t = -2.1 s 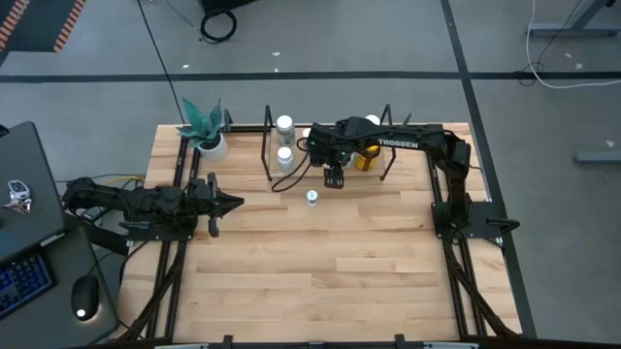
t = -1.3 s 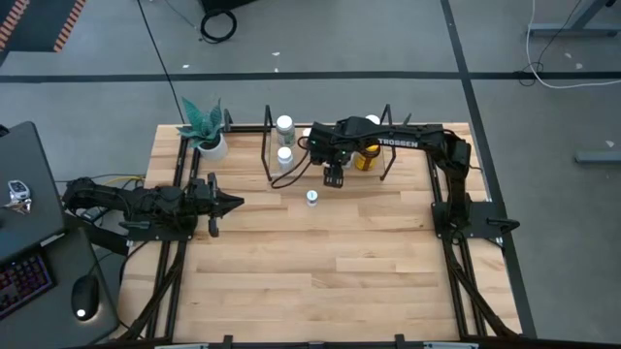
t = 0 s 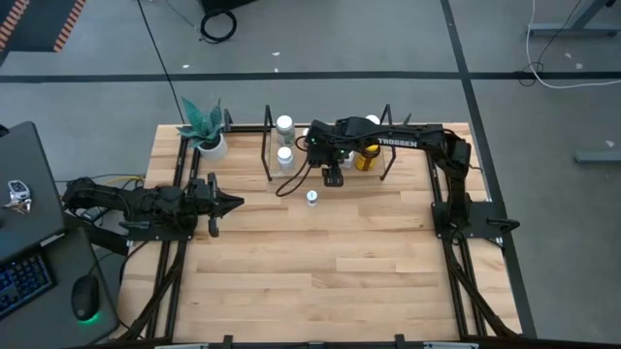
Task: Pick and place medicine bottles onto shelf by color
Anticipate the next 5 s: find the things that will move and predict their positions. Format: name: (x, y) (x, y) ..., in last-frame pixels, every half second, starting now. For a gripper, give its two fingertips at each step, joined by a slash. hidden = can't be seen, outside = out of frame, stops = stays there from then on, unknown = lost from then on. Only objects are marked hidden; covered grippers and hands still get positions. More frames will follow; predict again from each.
robot's right gripper: (324, 175)/(323, 160) (322, 170)/(323, 156) (316, 162)/(321, 149) (322, 157)/(326, 149) (324, 157)/(329, 150) (325, 157)/(330, 149) (326, 153)/(331, 145) (328, 157)/(333, 150) (327, 155)/(331, 147) stops

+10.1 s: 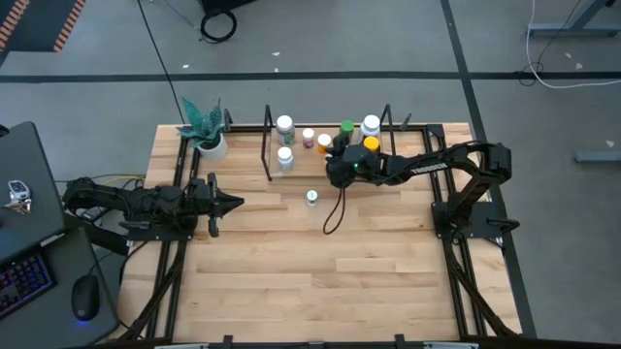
robot's right gripper: (326, 159)/(325, 151) (323, 158)/(324, 149) (326, 155)/(325, 147) (326, 159)/(323, 153) (326, 157)/(323, 149) (325, 148)/(325, 140) (329, 153)/(331, 146) (311, 179)/(311, 171) (323, 164)/(324, 156) (319, 167)/(319, 153) (310, 195)/(308, 179)

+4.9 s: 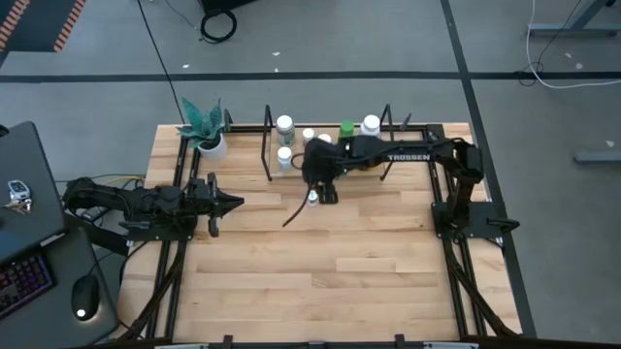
small white bottle with blue label: (311, 198) hidden hidden hidden hidden (307, 184) (298, 178) (294, 182) (291, 191) (291, 198) (290, 198)
robot's left gripper: (244, 199)/(244, 201) (244, 199)/(245, 201) (245, 200)/(245, 202) (245, 200)/(245, 202) (245, 200)/(245, 202) (245, 198)/(245, 200) (246, 192)/(246, 196) (256, 192)/(258, 205) (276, 192)/(278, 209) (283, 183)/(287, 203) (285, 189)/(287, 206)
robot's right gripper: (313, 188)/(312, 172) (304, 207)/(303, 190) (310, 207)/(311, 190) (309, 203)/(309, 193) (303, 196)/(303, 185) (304, 190)/(305, 179) (298, 181)/(300, 169) (294, 187)/(296, 175) (293, 198)/(294, 184) (294, 204)/(293, 191) (293, 205)/(292, 191)

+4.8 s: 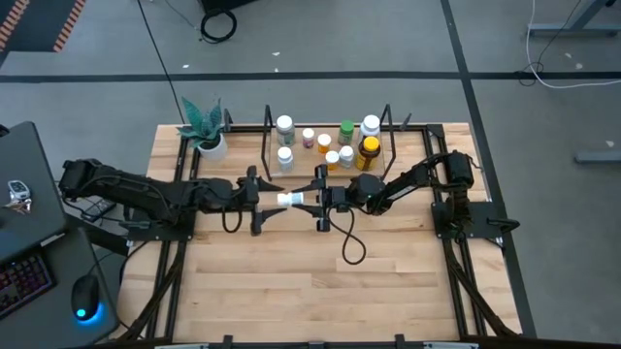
robot's left gripper: (285, 189)/(287, 208) (286, 190)/(287, 204) (286, 192)/(287, 204) (285, 194)/(286, 205) (283, 195)/(285, 207) (283, 194)/(284, 205) (285, 178)/(288, 188) (301, 161)/(304, 171) (305, 156)/(308, 165) stops
robot's right gripper: (293, 205)/(293, 191) (292, 204)/(292, 191) (292, 205)/(292, 190) (291, 204)/(291, 184) (291, 201)/(292, 180) (294, 198)/(294, 177) (313, 180)/(318, 159) (330, 166)/(335, 146) (365, 160)/(370, 138) (372, 163)/(376, 141) (372, 166)/(375, 144)

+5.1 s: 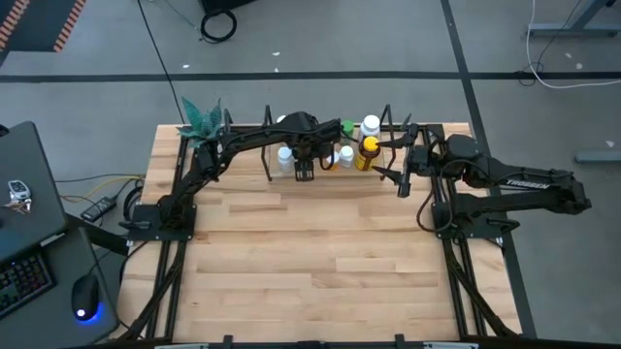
robot's left gripper: (303, 157)/(304, 166) (302, 157)/(301, 167) (306, 149)/(306, 159) (317, 152)/(316, 162) (323, 150)/(322, 161) (323, 153)/(322, 164) (317, 149)/(317, 160) (306, 151)/(307, 161) (306, 152)/(307, 161) (302, 159)/(303, 168) (304, 160)/(304, 169)
robot's right gripper: (372, 166)/(375, 144) (366, 173)/(369, 152) (347, 195)/(346, 175) (330, 175)/(336, 157) (327, 178)/(332, 160) (327, 176)/(333, 158) (334, 169)/(341, 151) (358, 165)/(365, 147) (364, 168)/(371, 149) stops

